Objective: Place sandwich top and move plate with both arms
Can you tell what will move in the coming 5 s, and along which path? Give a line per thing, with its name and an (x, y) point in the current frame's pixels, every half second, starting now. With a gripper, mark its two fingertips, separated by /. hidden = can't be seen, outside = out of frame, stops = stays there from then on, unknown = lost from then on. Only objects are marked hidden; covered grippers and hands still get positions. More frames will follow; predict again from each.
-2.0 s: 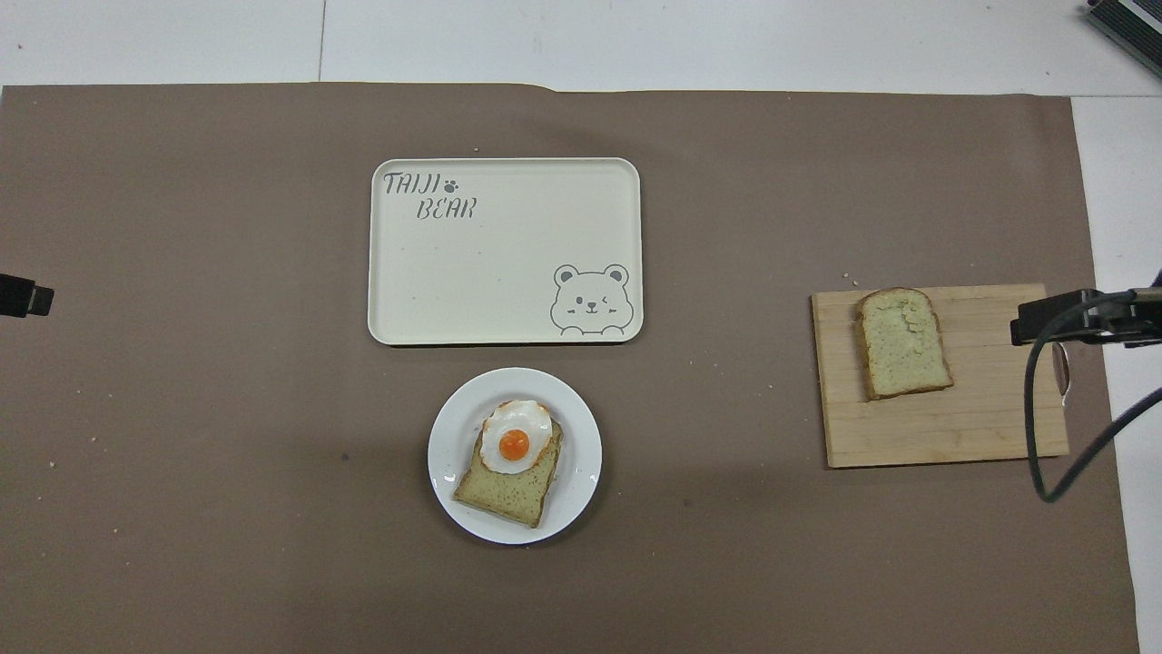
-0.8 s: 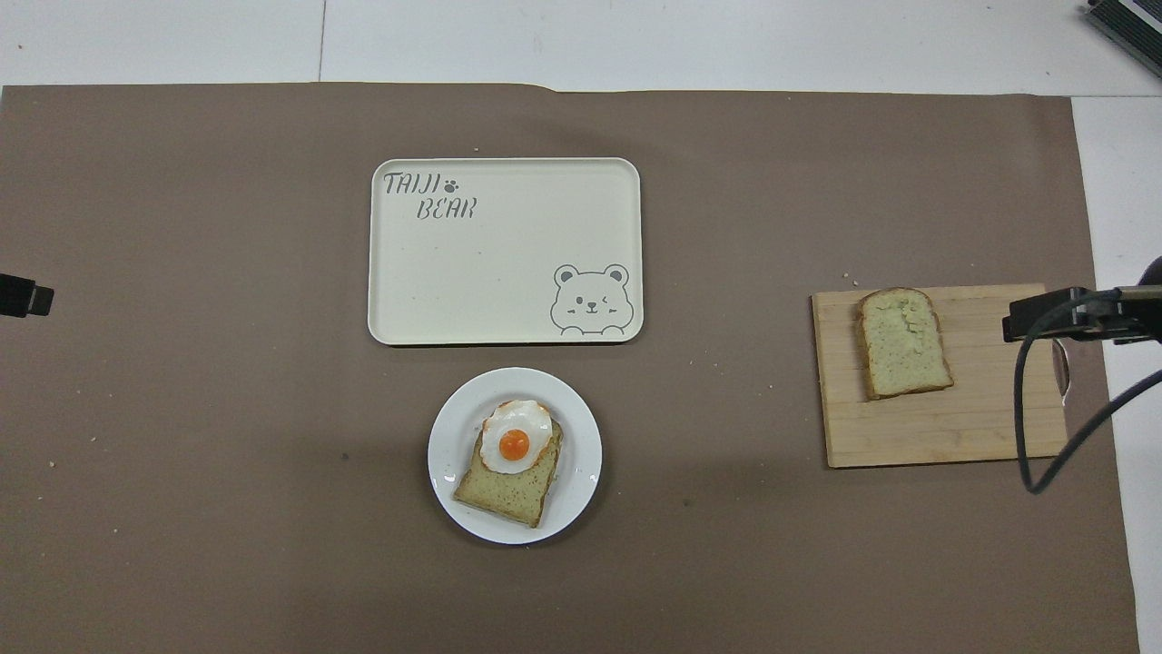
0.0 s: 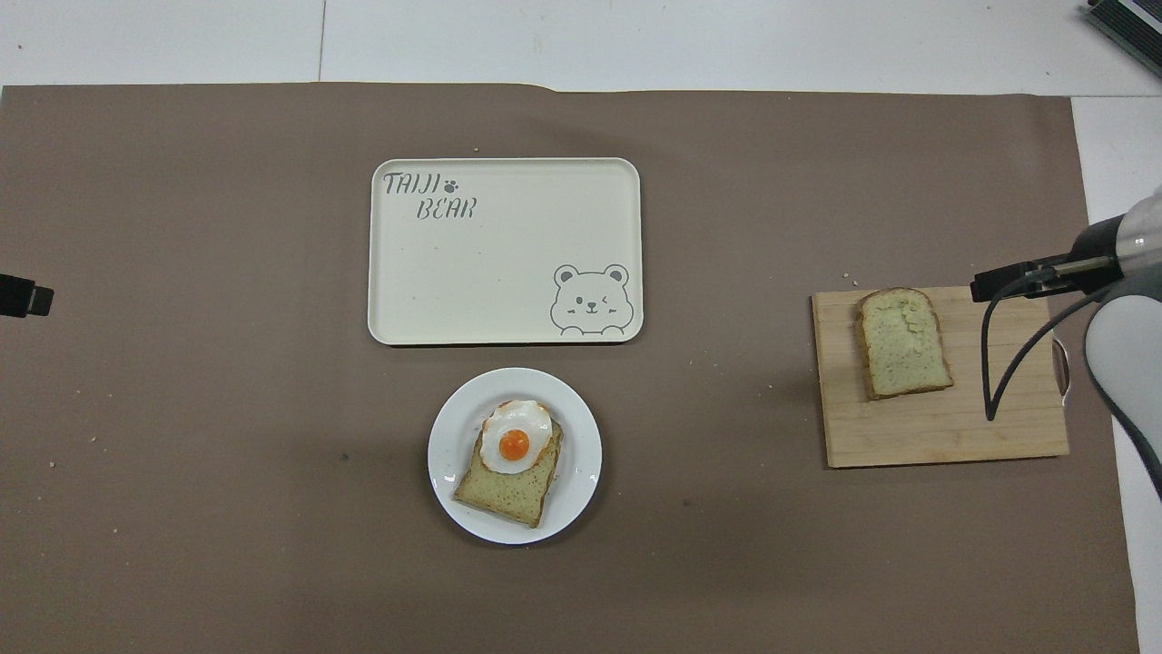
plain bread slice: (904, 343) (904, 343) (904, 343) (904, 343) (904, 342) (905, 340) (908, 336) (929, 362) (875, 393) (763, 410) (631, 427)
robot's right gripper: (1059, 280)/(977, 291) (1012, 256)/(946, 273) (967, 283)/(912, 296) (953, 306)/(906, 317) (927, 312)/(913, 315) (924, 313)/(918, 314) (934, 307)/(928, 308) (954, 328)/(948, 330) (896, 355)/(890, 357) (789, 371)/(783, 372) (659, 393)/(651, 393)

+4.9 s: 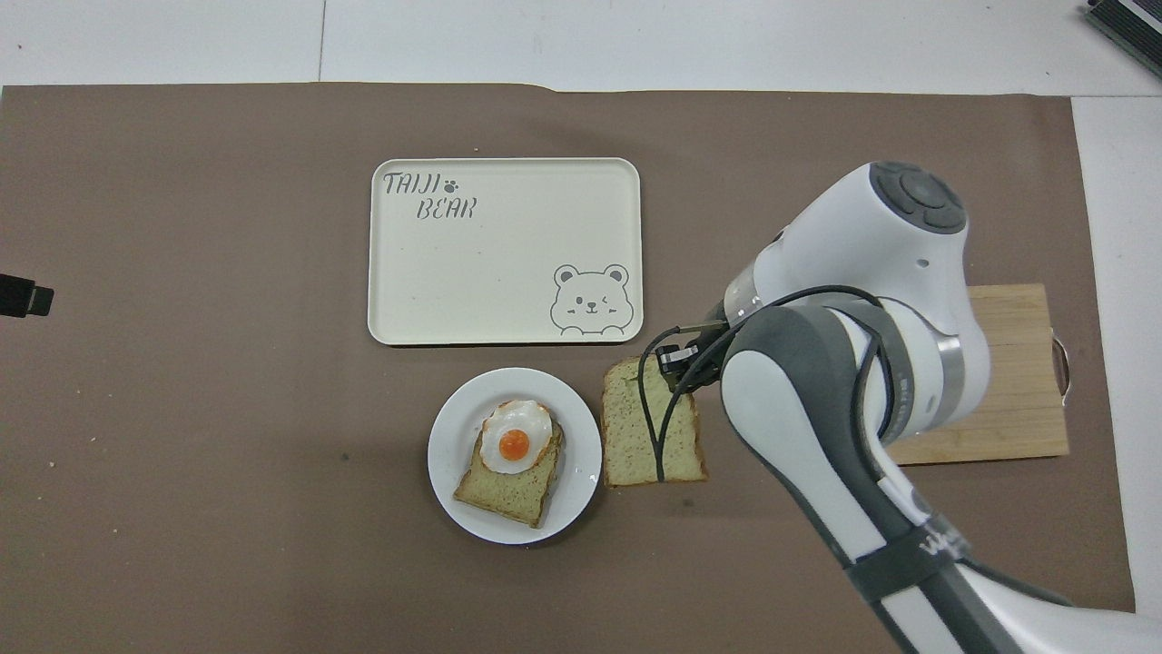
plain bread slice: (652, 421) (561, 447) (513, 461) stops
robot's right gripper: (681, 387)/(674, 388) (586, 411)/(579, 412) (550, 427)/(542, 428) (531, 431)/(524, 432) (528, 429)/(521, 430) (553, 417)/(505, 422) (642, 341)/(573, 347) (769, 335)/(695, 335) (885, 343)/(808, 342) (1020, 294)/(932, 291) (1130, 313)/(1022, 309)

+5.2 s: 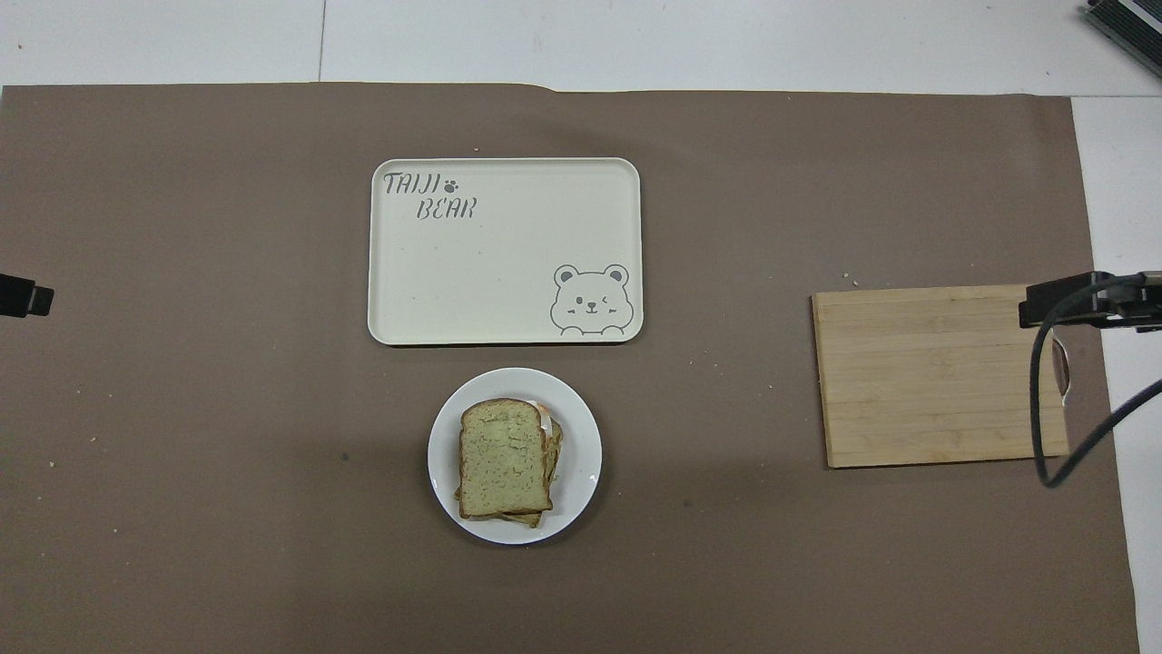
robot's left gripper: (35, 302)/outside (35, 302)/outside (35, 302)/outside (35, 302)/outside (35, 302)/outside (35, 302)/outside (35, 302)/outside (35, 302)/outside (43, 304)/outside (177, 361)/(97, 338) (366, 412)/(306, 394)
robot's right gripper: (1139, 319)/(1029, 316) (1136, 328)/(1026, 327) (1147, 325)/(1036, 335) (1143, 337)/(1033, 347) stops

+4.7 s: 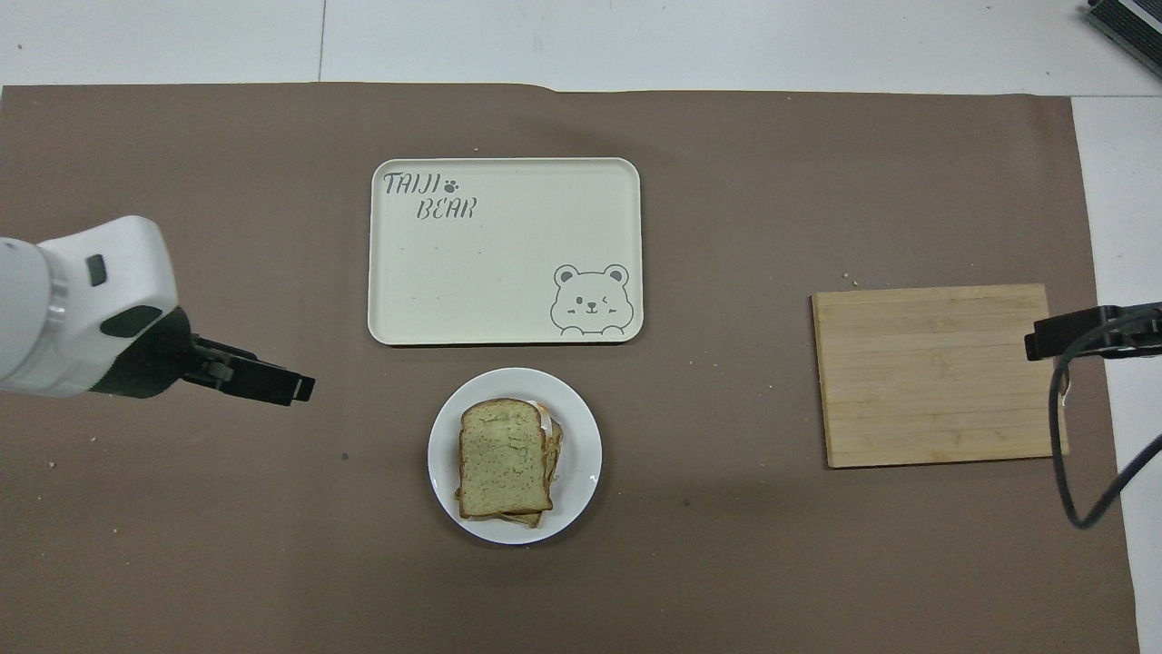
plain bread slice: (505, 458) (505, 458) (505, 458) (505, 458) (506, 455) (510, 417) (479, 318) (480, 276) (483, 241) (492, 237) (492, 236)
round white plate: (514, 454) (514, 454) (514, 454) (514, 454) (516, 452) (517, 415) (488, 314) (487, 272) (489, 238) (499, 236) (499, 236)
toasted bread slice: (510, 469) (510, 469) (510, 469) (510, 469) (512, 466) (512, 428) (485, 329) (485, 286) (487, 250) (497, 247) (497, 247)
fried egg: (516, 436) (516, 436) (516, 436) (516, 436) (518, 433) (519, 395) (492, 294) (489, 254) (489, 221) stops
robot's left gripper: (297, 387)/(228, 362) (392, 426)/(341, 411) (422, 442)/(385, 432) (452, 444)/(426, 440) (448, 449)/(445, 448) (446, 409)/(445, 409) (407, 300)/(405, 300) (405, 244)/(403, 245) (427, 243)/(422, 244) (432, 238)/(401, 244) (373, 199)/(327, 202)

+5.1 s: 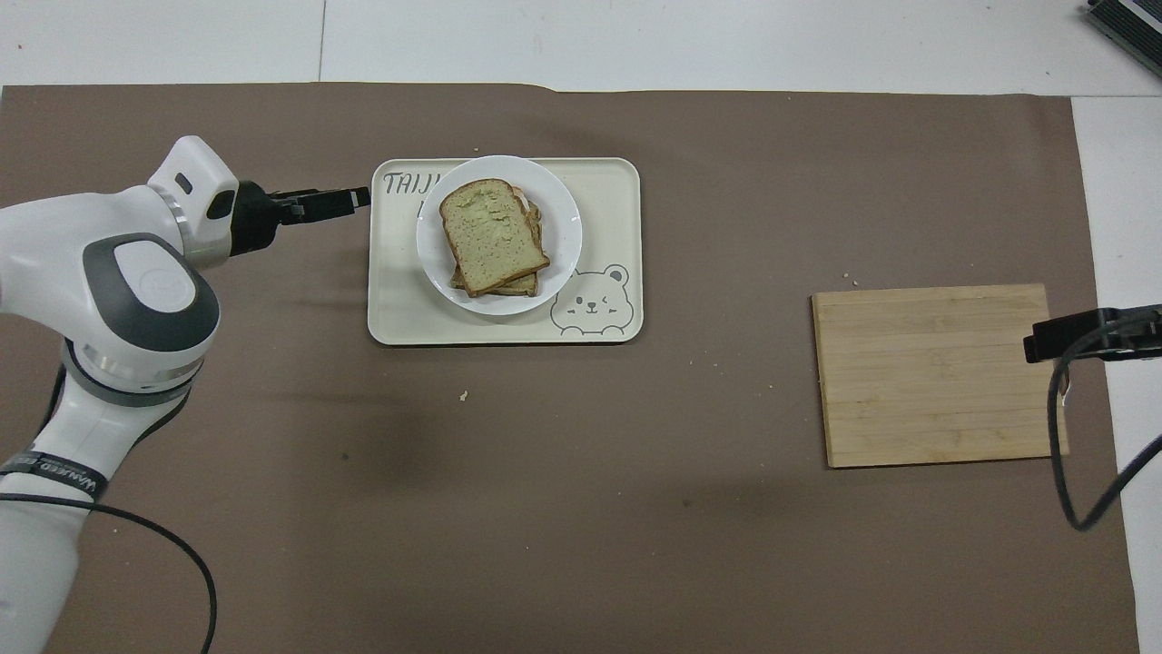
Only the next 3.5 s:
robot's left gripper: (359, 191)/(311, 194) (223, 220)/(153, 206) (67, 302)/outside outside outside outside outside (3, 329)/outside
robot's right gripper: (1142, 347)/(1034, 350) (1134, 346)/(1027, 350) (1122, 341)/(1020, 341) (1138, 340)/(1036, 337) (1125, 325)/(1024, 324) (1135, 325)/(1029, 326) (1137, 334)/(1028, 337) (1135, 334)/(1027, 337)

